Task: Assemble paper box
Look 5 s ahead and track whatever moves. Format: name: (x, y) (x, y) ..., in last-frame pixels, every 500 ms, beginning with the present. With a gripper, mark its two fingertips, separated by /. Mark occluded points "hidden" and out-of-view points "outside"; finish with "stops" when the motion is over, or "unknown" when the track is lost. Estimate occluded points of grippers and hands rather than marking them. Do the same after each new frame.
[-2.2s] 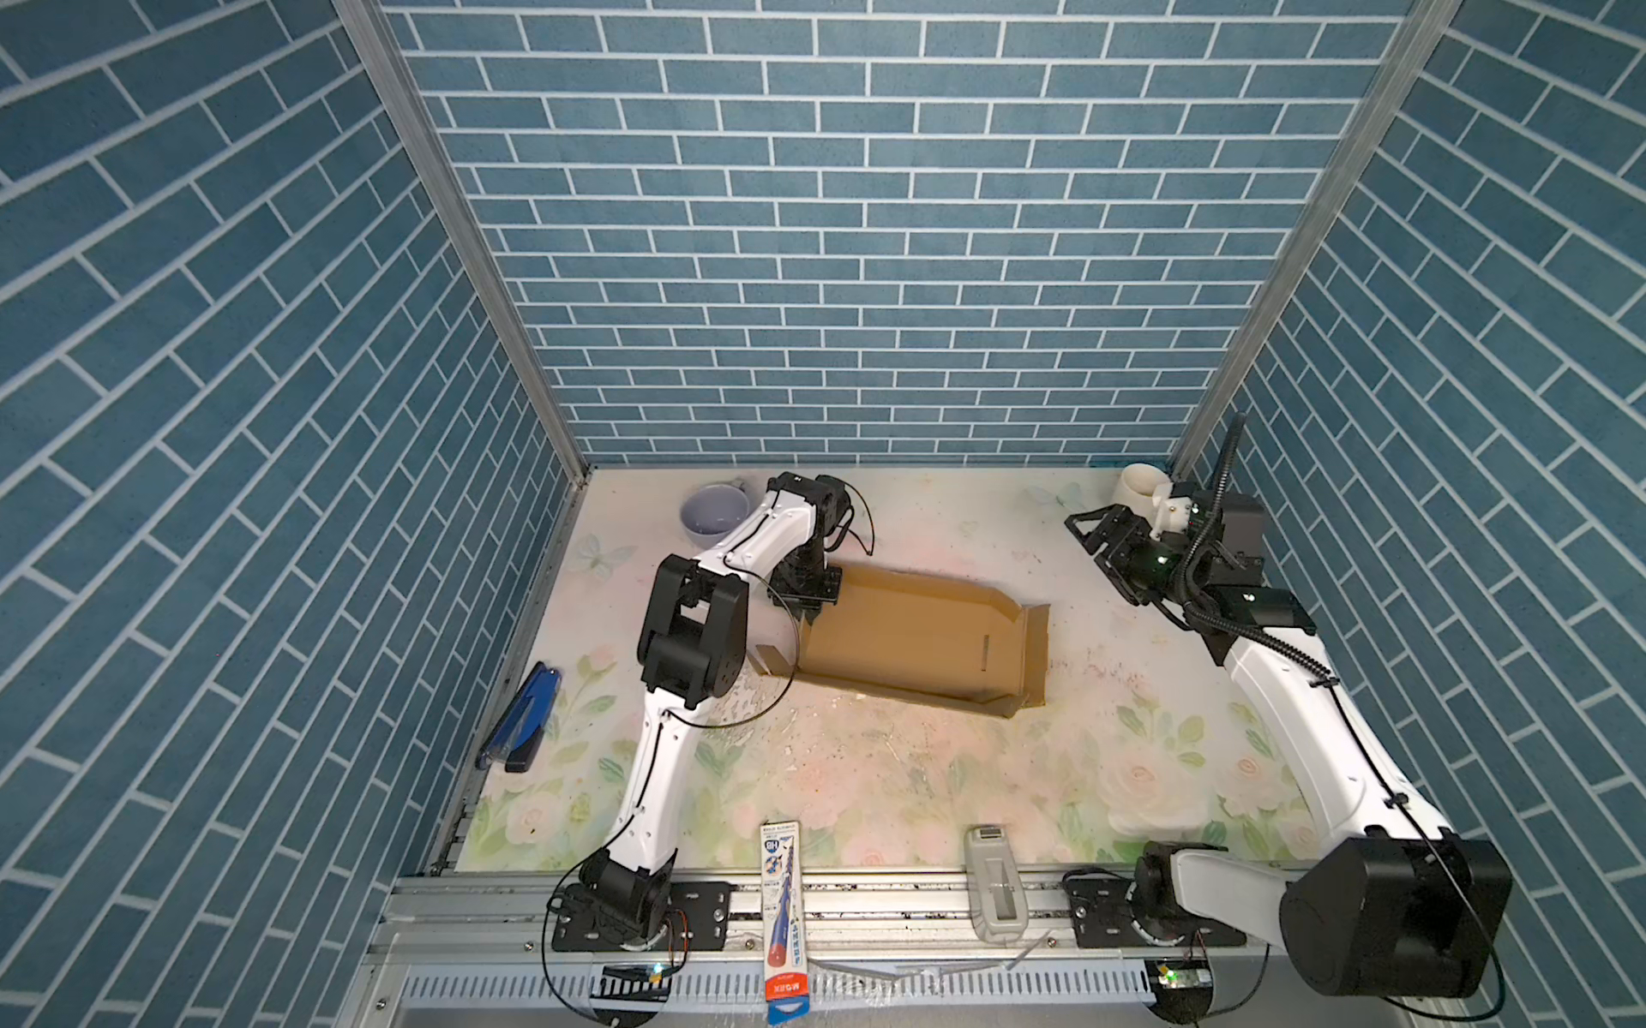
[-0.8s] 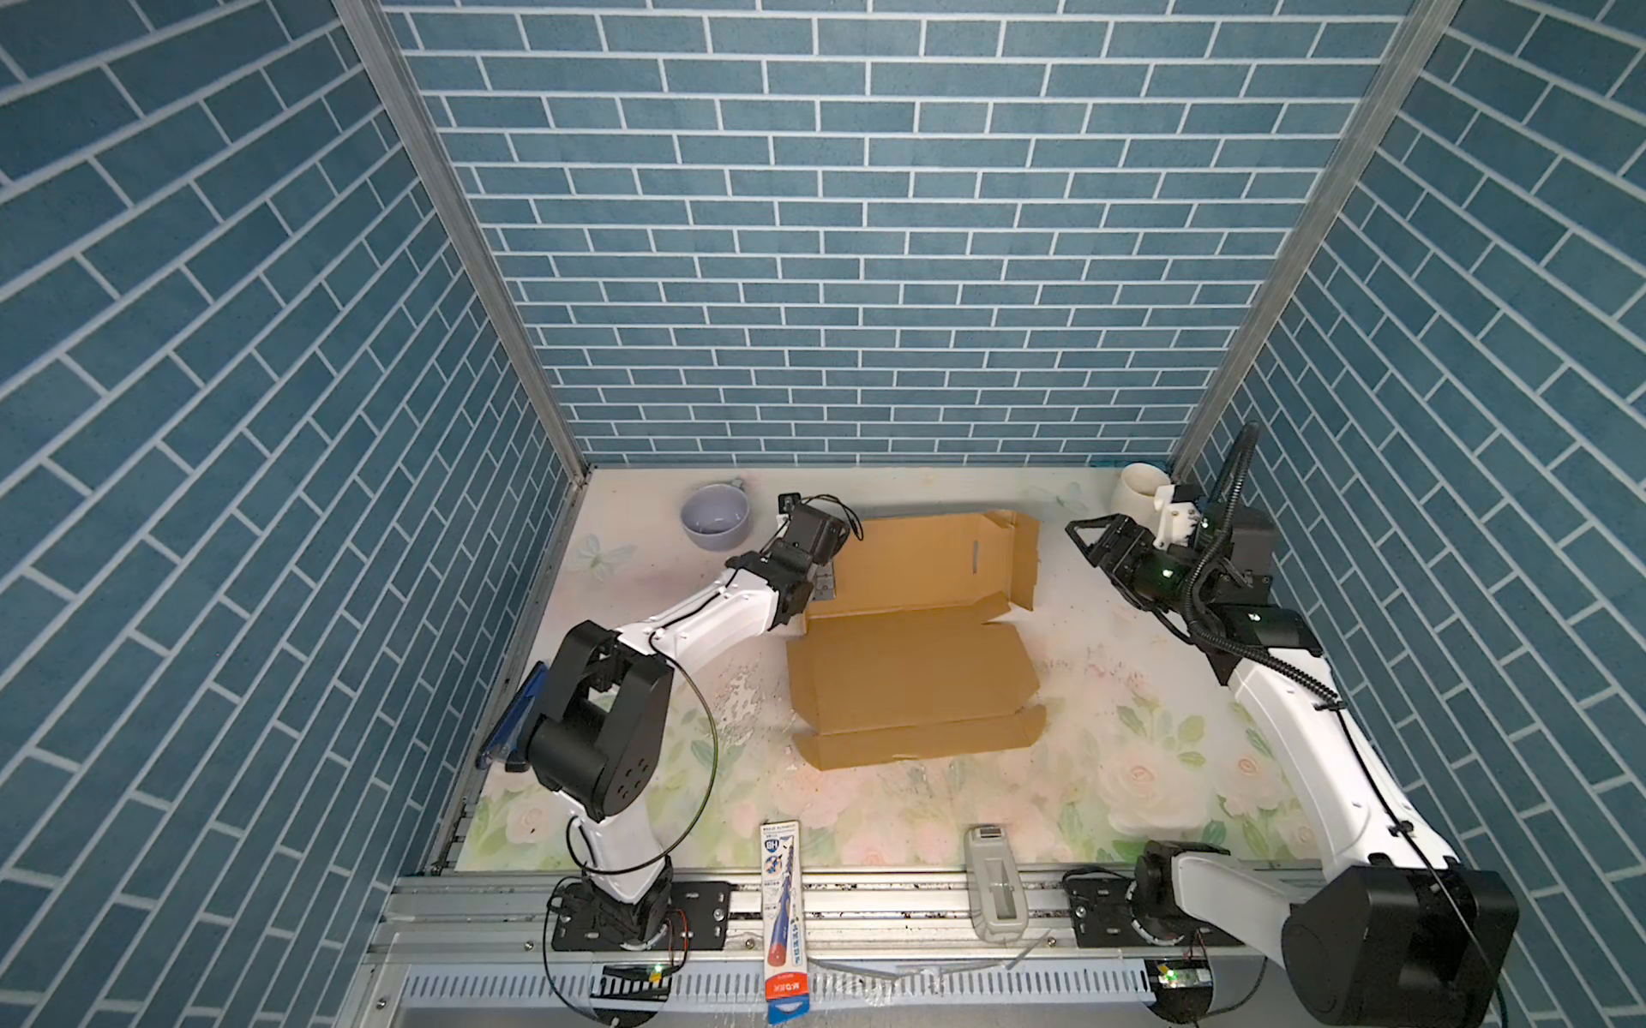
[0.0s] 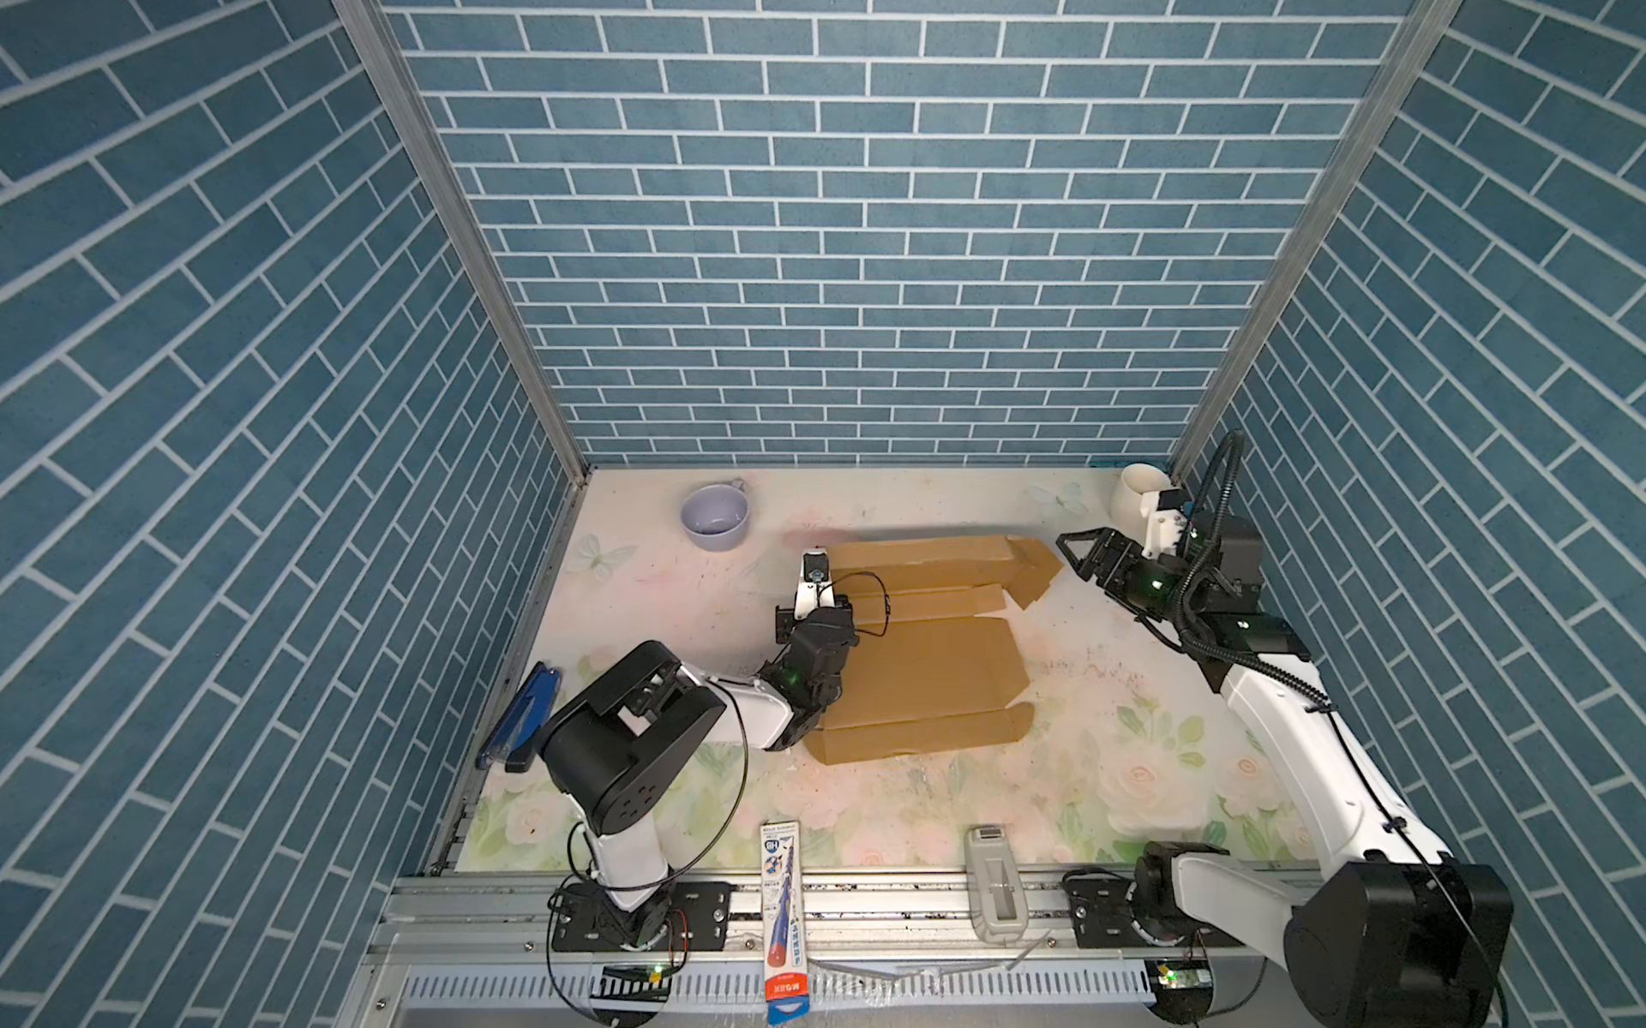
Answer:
left gripper: (820, 612)/(831, 612) (814, 618)/(824, 618) (813, 621)/(823, 621) (813, 624)/(823, 624) (813, 625)/(823, 625) (813, 627)/(823, 627) (809, 626)/(820, 626) (799, 622)/(811, 622) (787, 616)/(804, 616) (775, 609)/(800, 610) (794, 591)/(817, 596)
right gripper: (1054, 540)/(1078, 571) (1022, 548)/(1045, 579) (1012, 548)/(1035, 579) (980, 535)/(1001, 564) (959, 516)/(980, 545) (948, 517)/(968, 547) stops

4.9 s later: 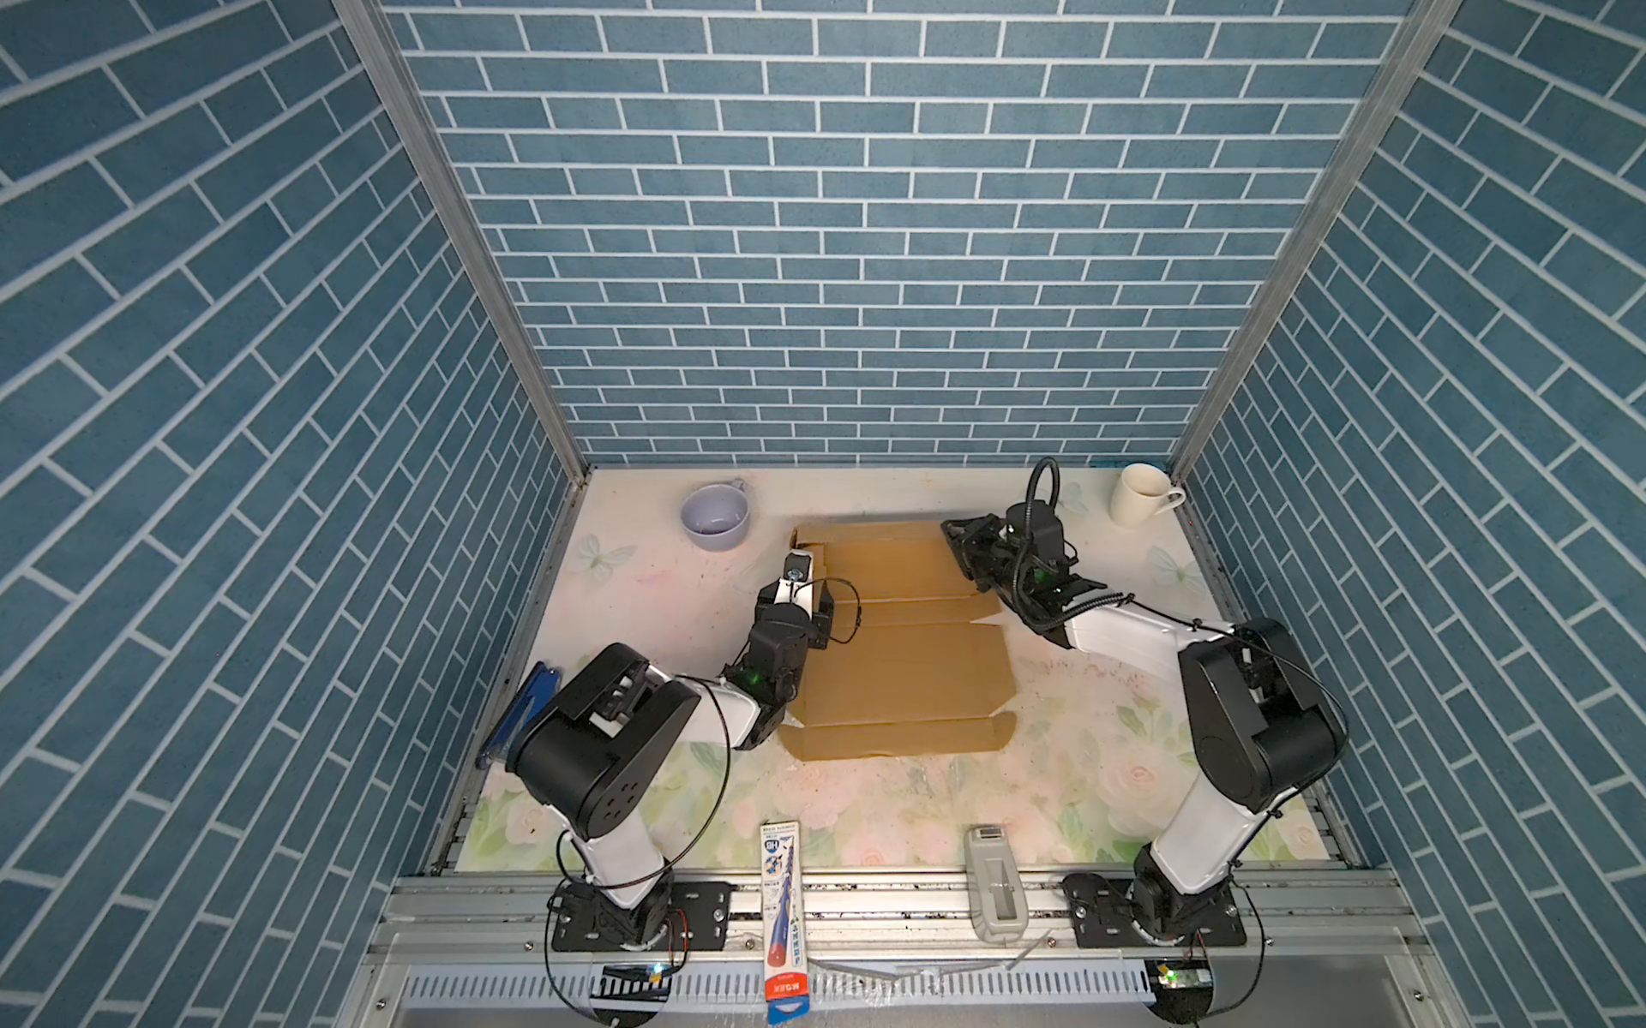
right gripper: (941, 524)/(959, 555) (938, 522)/(958, 553) (936, 522)/(957, 553) (936, 520)/(956, 551) (934, 515)/(952, 545) (935, 521)/(954, 549) (934, 530)/(955, 558) (938, 517)/(962, 546) (915, 483)/(940, 508) (864, 530)/(885, 543) (832, 553)/(855, 566)

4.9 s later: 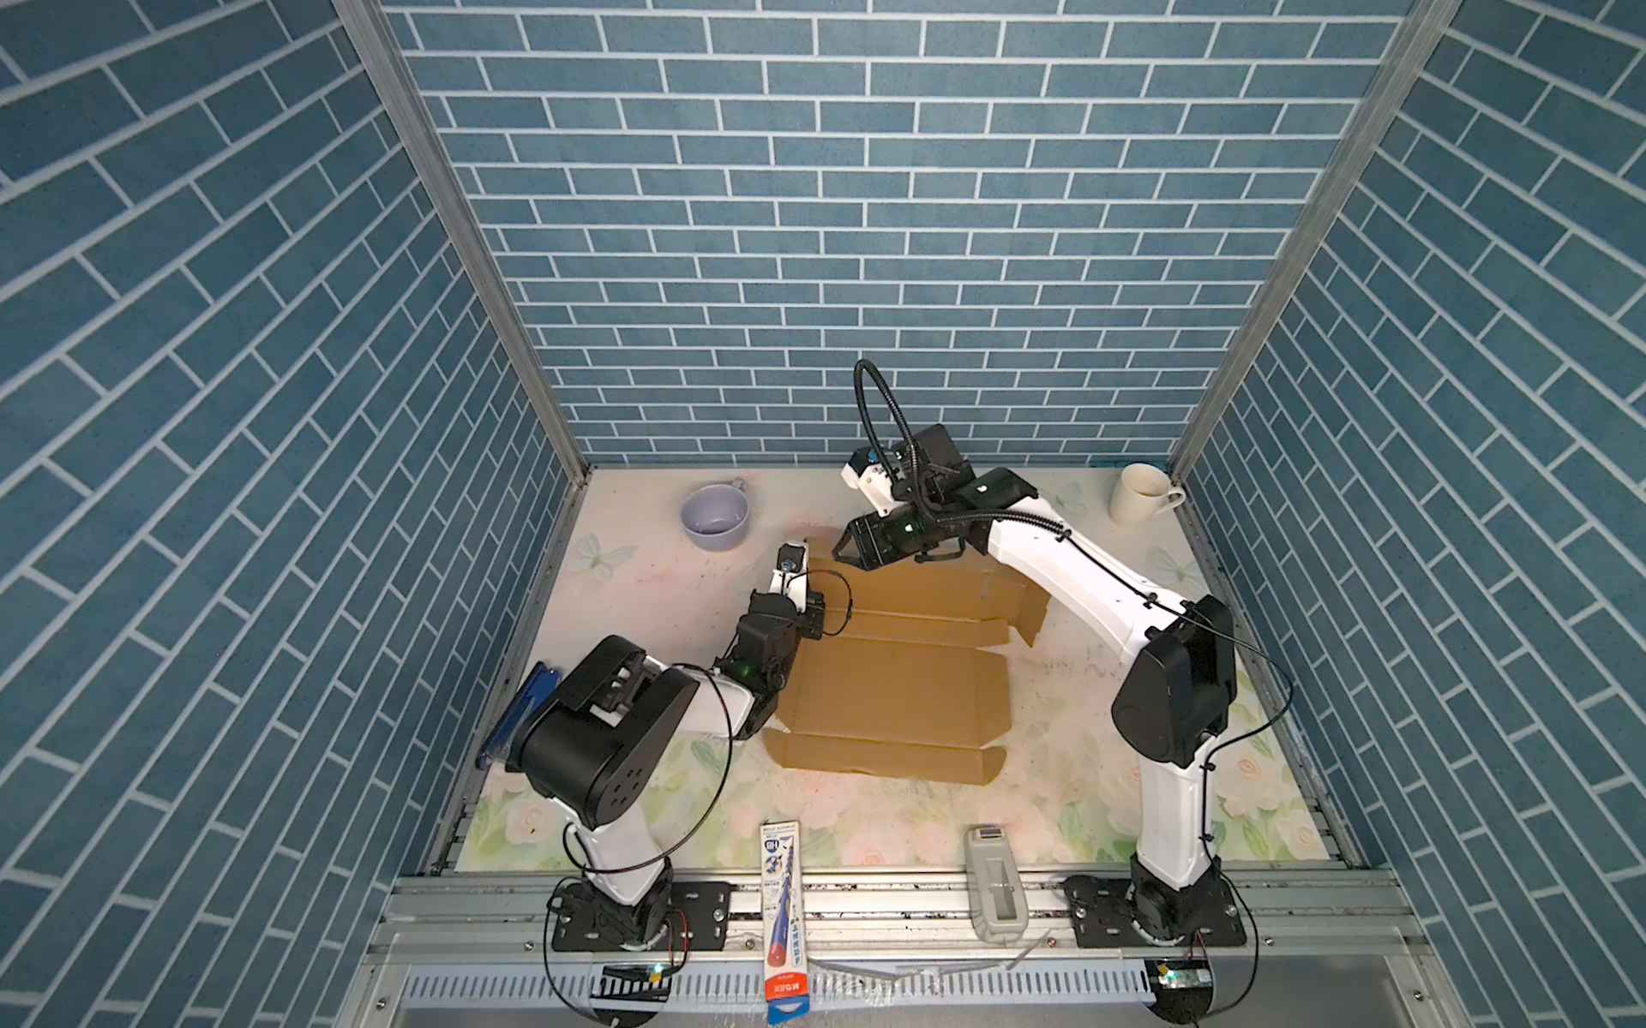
left gripper: (800, 591)/(810, 594) (800, 593)/(810, 595) (800, 594)/(810, 596) (800, 594)/(810, 597) (800, 596)/(810, 598) (793, 602)/(808, 606) (782, 612)/(806, 617) (769, 596)/(799, 601) (804, 560)/(833, 567) (851, 522)/(877, 531) (865, 518)/(891, 528)
right gripper: (833, 553)/(856, 565) (828, 554)/(852, 567) (823, 558)/(846, 571) (817, 557)/(840, 570) (814, 556)/(837, 569) (827, 546)/(850, 561) (849, 530)/(872, 550) (928, 515)/(949, 541) (976, 566)/(993, 591) (1014, 633)/(1026, 655) (1009, 689)/(1020, 708)

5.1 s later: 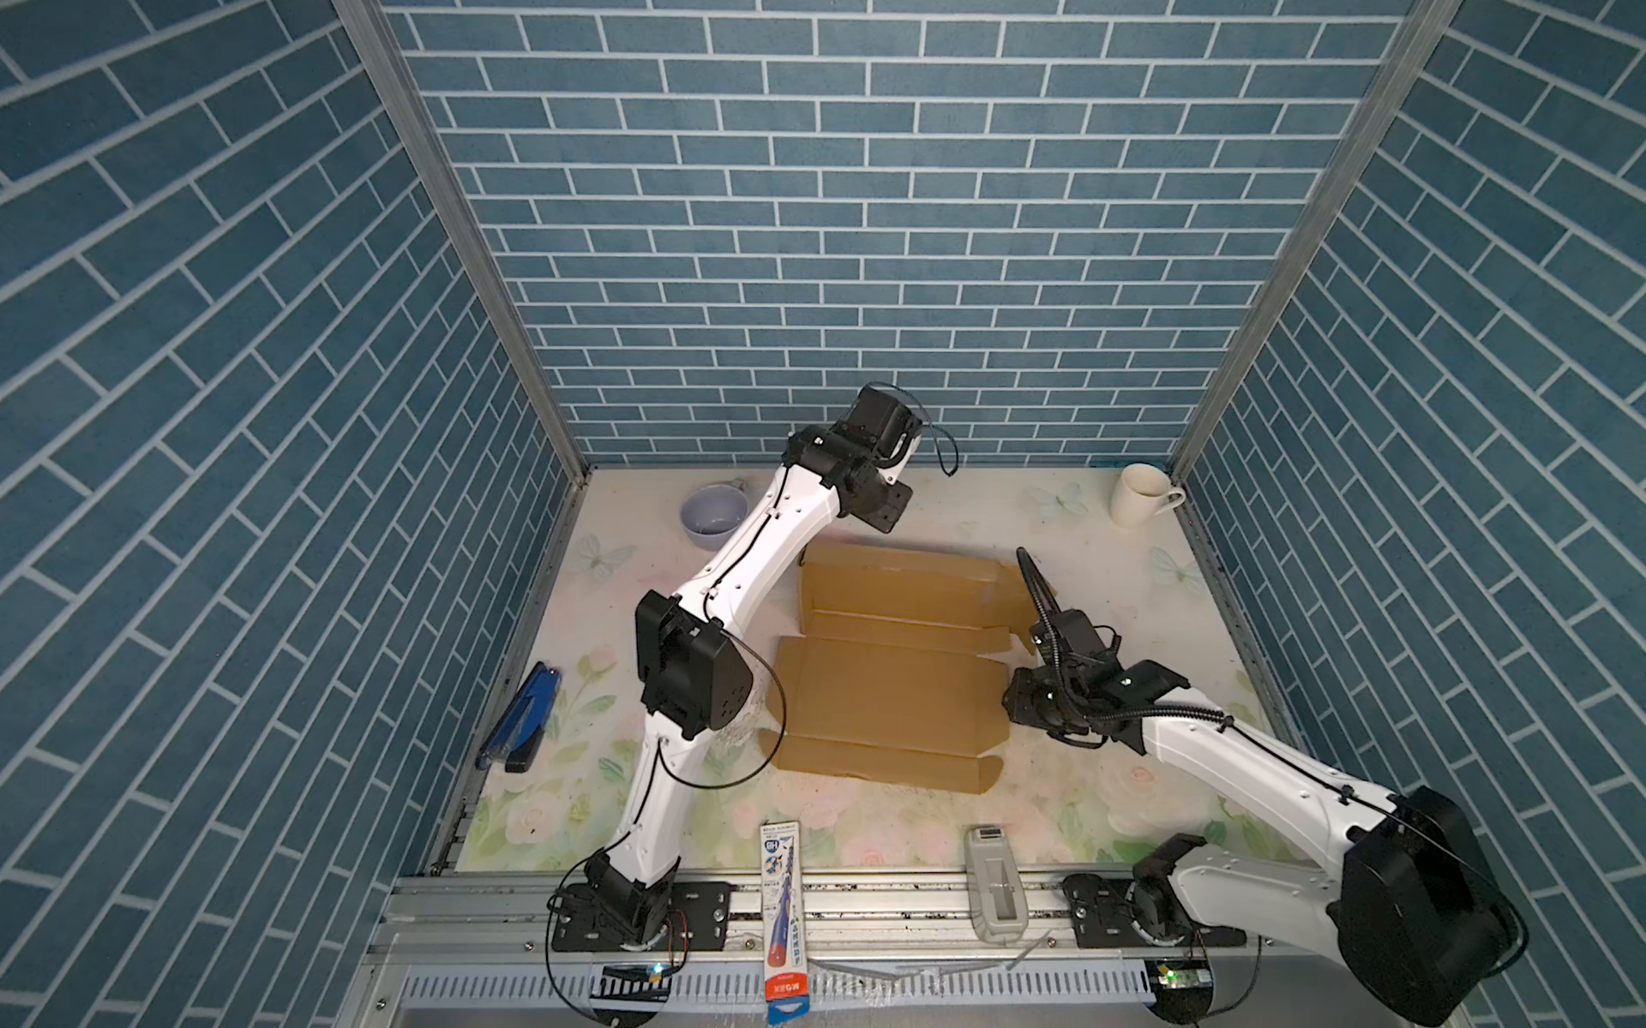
left gripper: (864, 522)/(890, 532) (860, 528)/(886, 538) (806, 575)/(831, 585) (786, 615)/(811, 625) (794, 602)/(814, 609) (798, 586)/(808, 589) (787, 588)/(797, 589) stops
right gripper: (1003, 699)/(1013, 717) (1033, 671)/(1037, 691) (1035, 655)/(1039, 678) (1033, 649)/(1039, 675) (1031, 645)/(1039, 671) (1030, 644)/(1037, 670) (1022, 641)/(1028, 664) (1011, 608)/(1017, 631) (994, 614)/(1002, 637) (980, 645)/(988, 668) (980, 664)/(988, 685)

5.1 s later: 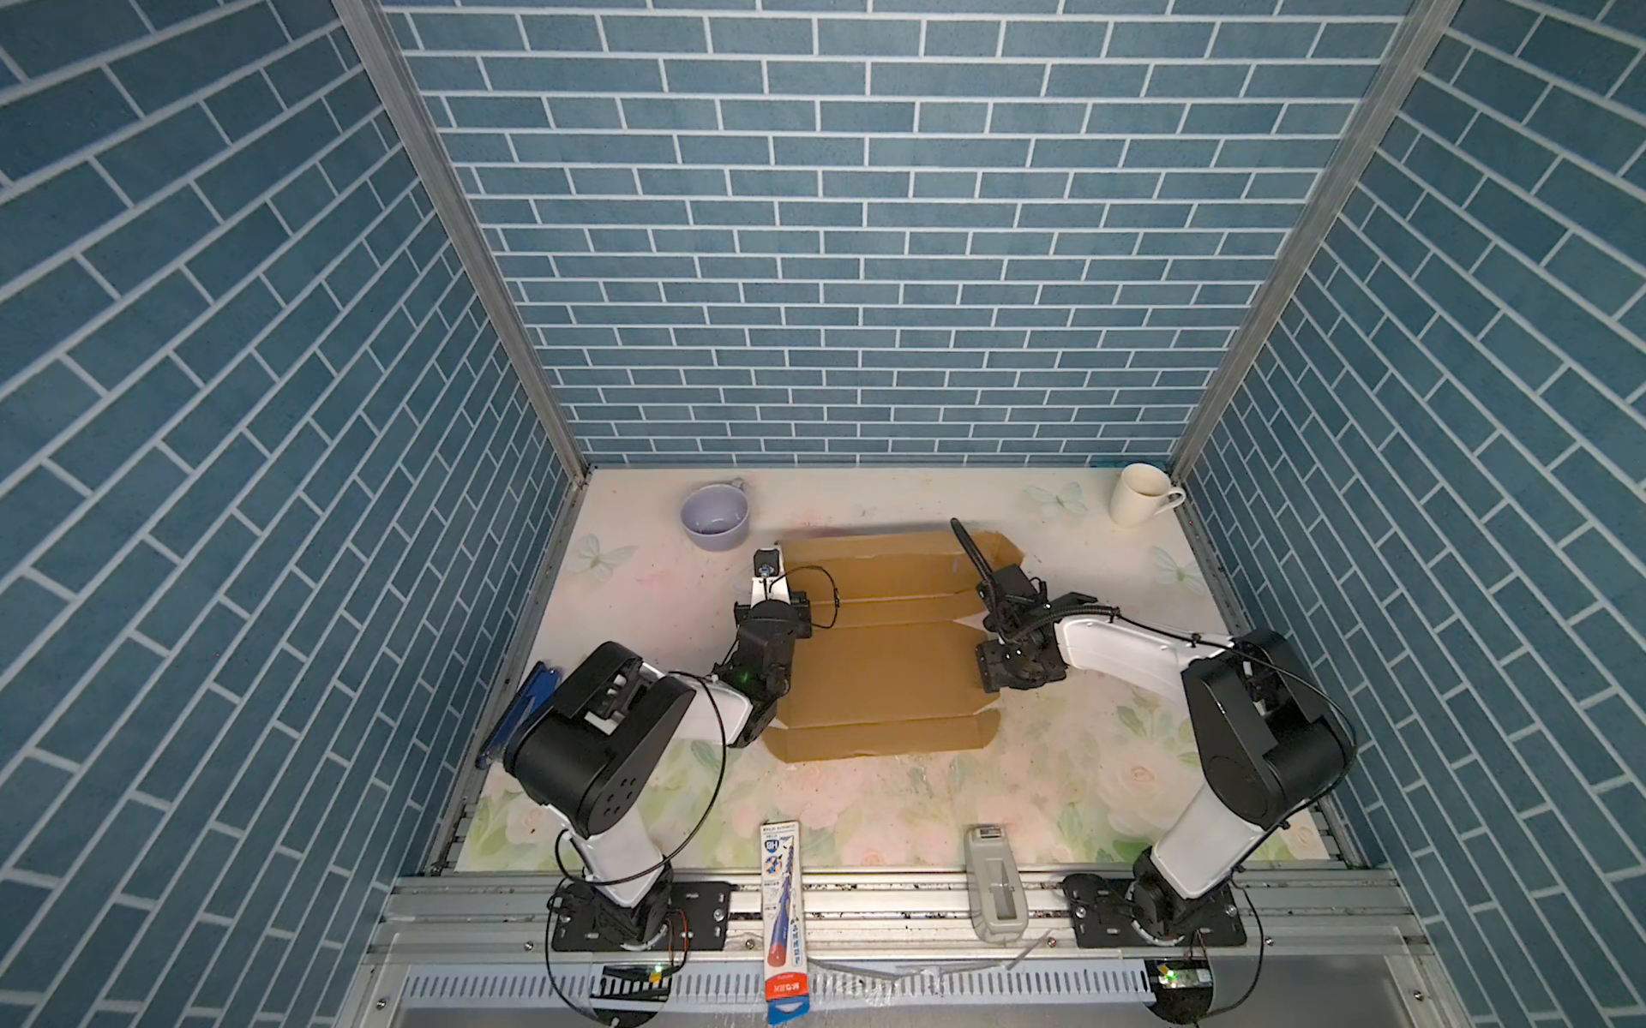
right gripper: (980, 668)/(988, 689) (995, 627)/(1003, 653) (993, 604)/(998, 627) (991, 594)/(996, 616) (991, 587)/(996, 607) (995, 592)/(1000, 607) (986, 600)/(993, 616) (980, 599)/(990, 618) (975, 596)/(986, 616) (964, 594)/(975, 614) (953, 592)/(964, 613)

